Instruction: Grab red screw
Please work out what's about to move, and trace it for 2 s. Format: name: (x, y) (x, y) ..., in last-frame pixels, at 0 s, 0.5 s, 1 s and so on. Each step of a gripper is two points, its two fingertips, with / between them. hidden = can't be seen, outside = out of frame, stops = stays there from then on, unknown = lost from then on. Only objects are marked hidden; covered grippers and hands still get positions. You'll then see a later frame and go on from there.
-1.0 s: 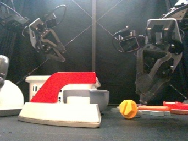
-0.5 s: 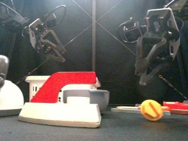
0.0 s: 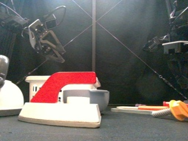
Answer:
grey toy screw with yellow head: (174, 111) (176, 111) (157, 110) (151, 110) (154, 110)
robot's right gripper: (180, 85)/outside outside outside stops

